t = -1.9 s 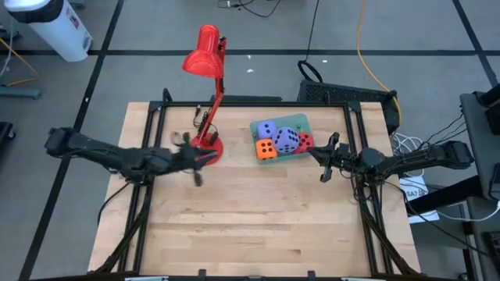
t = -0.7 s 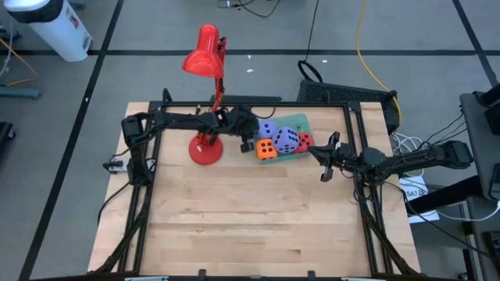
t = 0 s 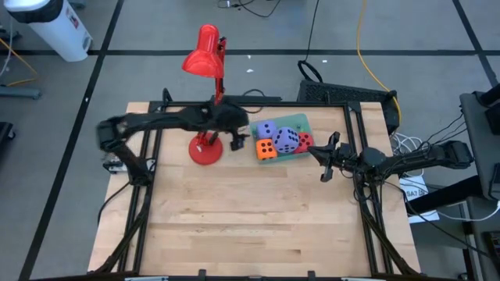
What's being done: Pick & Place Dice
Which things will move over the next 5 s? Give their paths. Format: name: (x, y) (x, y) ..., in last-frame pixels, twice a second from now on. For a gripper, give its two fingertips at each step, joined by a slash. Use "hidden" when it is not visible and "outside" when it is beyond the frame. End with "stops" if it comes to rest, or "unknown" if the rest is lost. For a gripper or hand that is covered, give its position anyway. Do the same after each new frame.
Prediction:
robot's left gripper: (247, 121)/(249, 136) (198, 143)/(198, 144) (176, 156)/(176, 156) (190, 164)/(190, 164) (196, 165)/(196, 165) (196, 164)/(196, 164) (196, 160)/(196, 161) (195, 156)/(196, 157) stops

